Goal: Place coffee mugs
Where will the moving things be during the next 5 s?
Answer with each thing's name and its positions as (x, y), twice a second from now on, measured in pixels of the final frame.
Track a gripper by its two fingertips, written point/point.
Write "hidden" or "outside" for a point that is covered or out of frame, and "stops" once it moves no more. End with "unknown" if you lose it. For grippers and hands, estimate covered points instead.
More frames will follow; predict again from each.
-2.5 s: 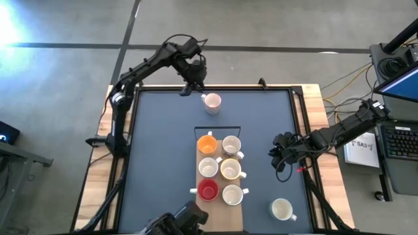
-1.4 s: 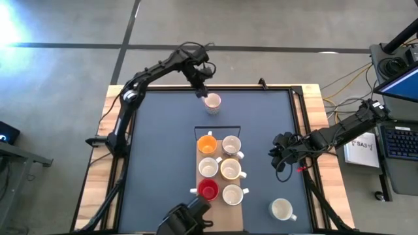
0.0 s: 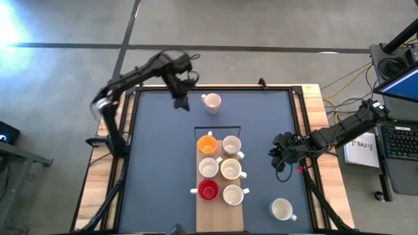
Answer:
wooden tray with black handles: (219, 184) (219, 184) (219, 184) (219, 184) (219, 184) (219, 184) (224, 182) (227, 181) (233, 179) stops
orange mug: (207, 144) (207, 144) (207, 144) (207, 144) (207, 144) (207, 144) (210, 144) (212, 144) (216, 141) stops
white patterned mug: (232, 146) (232, 146) (232, 146) (232, 146) (232, 146) (232, 146) (235, 144) (237, 143) (241, 140) stops
white mug: (209, 167) (209, 167) (209, 167) (209, 167) (209, 167) (209, 167) (213, 167) (216, 166) (222, 163) stops
yellow mug: (231, 170) (231, 170) (231, 170) (231, 170) (231, 170) (231, 170) (236, 168) (239, 167) (244, 163) stops
red mug: (208, 190) (208, 190) (208, 190) (208, 190) (208, 190) (208, 190) (214, 189) (219, 188) (226, 184) stops
white mug with dark outside: (233, 195) (233, 195) (233, 195) (233, 195) (233, 195) (233, 195) (240, 192) (244, 191) (250, 187) stops
robot's left gripper: (189, 109)/(189, 111) (175, 135)/(176, 138) (174, 168)/(175, 169) (180, 191)/(182, 192) (191, 210)/(193, 212) (196, 215)/(197, 217) (203, 210)/(205, 212) (208, 203)/(209, 204) (213, 195)/(214, 197) (204, 188)/(205, 189) (187, 153)/(188, 155)

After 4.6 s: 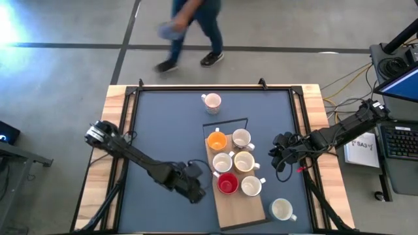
pink patterned mug: (212, 103) (212, 103) (212, 103) (212, 103) (212, 103) (211, 103) (210, 102) (203, 100) (187, 110) (177, 139) (187, 169)
robot's left gripper: (200, 182)/(201, 184) (186, 147)/(187, 149) (190, 120)/(191, 123) (203, 106)/(202, 113) (206, 104)/(204, 111) (210, 104)/(206, 111) (209, 109)/(209, 109) (206, 103)/(206, 103) (185, 110)/(185, 110) (177, 140)/(177, 141) (189, 174)/(189, 175)

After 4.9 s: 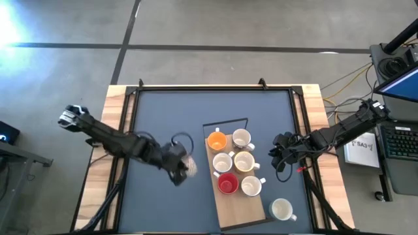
pink patterned mug: (187, 166) (189, 181) (195, 191) (200, 197) (206, 201) (211, 205) (216, 208) (221, 209) (223, 209) (225, 210) (227, 211)
robot's left gripper: (188, 167)/(189, 168) (192, 186)/(192, 187) (194, 200)/(194, 201) (198, 206)/(198, 207) (205, 213)/(205, 213) (210, 217)/(209, 218) (216, 220)/(215, 220) (219, 220)/(219, 220) (222, 219)/(221, 220) (223, 220)/(222, 222) (226, 220)/(225, 222)

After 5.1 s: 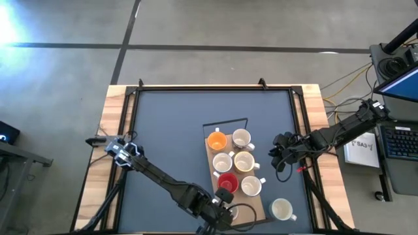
wooden tray with black handles: (234, 178) (234, 178) (234, 178) (234, 178) (234, 178) (234, 178) (235, 178) (235, 178) (233, 178) (228, 178) (222, 177)
pink patterned mug: (227, 211) (228, 210) (228, 209) (228, 209) (228, 209) (228, 209) (228, 208) (227, 207) (221, 206) (213, 204) (208, 204)
white mug: (223, 163) (223, 163) (223, 163) (223, 163) (223, 163) (223, 163) (224, 162) (225, 161) (223, 160) (218, 159) (212, 159)
yellow mug: (245, 162) (245, 162) (245, 162) (245, 162) (245, 162) (245, 162) (246, 162) (247, 162) (245, 163) (240, 163) (233, 162)
red mug: (227, 183) (227, 183) (227, 183) (227, 183) (227, 183) (227, 183) (228, 182) (227, 181) (224, 180) (218, 180) (212, 179)
white mug with dark outside: (251, 186) (251, 186) (251, 186) (251, 186) (251, 186) (251, 186) (252, 186) (252, 186) (248, 187) (242, 187) (236, 186)
robot's left gripper: (227, 220)/(226, 222) (227, 219)/(226, 221) (227, 217)/(226, 221) (227, 223)/(226, 227) (232, 225)/(231, 232) (235, 226)/(234, 233) (234, 226)/(234, 229) (231, 228)/(231, 230) (220, 226)/(220, 228) (211, 224)/(212, 226) (206, 223)/(206, 225)

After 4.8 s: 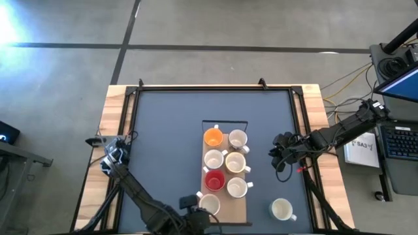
wooden tray with black handles: (224, 178) (219, 176) (215, 177) (211, 179) stops
pink patterned mug: (209, 204) (206, 204) (201, 205) (196, 207) stops
orange mug: (213, 137) (204, 136) (200, 138) (197, 139) stops
white patterned mug: (238, 140) (229, 137) (225, 139) (222, 141) stops
white mug: (214, 159) (208, 159) (203, 160) (199, 161) stops
yellow mug: (236, 163) (229, 161) (225, 162) (221, 164) stops
red mug: (214, 180) (209, 179) (204, 181) (200, 182) stops
white mug with dark outside: (238, 187) (233, 184) (228, 186) (224, 188) stops
robot's left gripper: (207, 223)/(207, 226) (205, 224)/(205, 226) (198, 227)/(198, 230) (194, 229)/(194, 231) (193, 229)/(193, 233) (187, 216)/(187, 225) (163, 170)/(163, 177) (157, 154)/(158, 160) (159, 143)/(162, 148) (159, 141)/(162, 145) (159, 141)/(162, 145)
robot's right gripper: (269, 154)/(270, 152) (269, 154)/(270, 152) (269, 154)/(270, 152) (269, 154)/(270, 152) (269, 154)/(270, 152) (269, 154)/(270, 152) (269, 154)/(270, 152) (269, 154)/(270, 152) (267, 148)/(268, 147) (262, 144)/(263, 142) (266, 166)/(267, 165)

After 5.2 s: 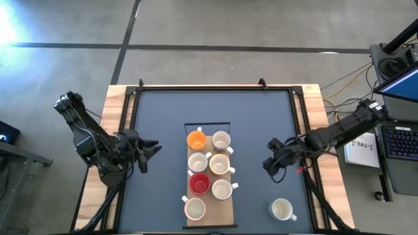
gray-blue mug: (281, 210) (281, 210) (281, 210) (280, 209) (272, 209) (264, 209) (255, 208) (246, 207) (241, 208) (237, 210) (235, 211)
robot's left gripper: (159, 143)/(162, 146) (160, 146)/(162, 150) (159, 145)/(161, 149) (158, 144)/(161, 147) (158, 143)/(160, 147) (158, 143)/(160, 147) (157, 142)/(159, 146) (155, 140)/(157, 144) (153, 140)/(155, 144) stops
robot's right gripper: (264, 168)/(265, 167) (273, 184)/(275, 183) (279, 200)/(282, 195) (285, 204)/(288, 198) (285, 203)/(286, 200) (278, 206)/(278, 206) (260, 199)/(260, 199) (251, 199)/(251, 199) (245, 198)/(245, 198) (243, 202)/(243, 202) (240, 203)/(240, 203)

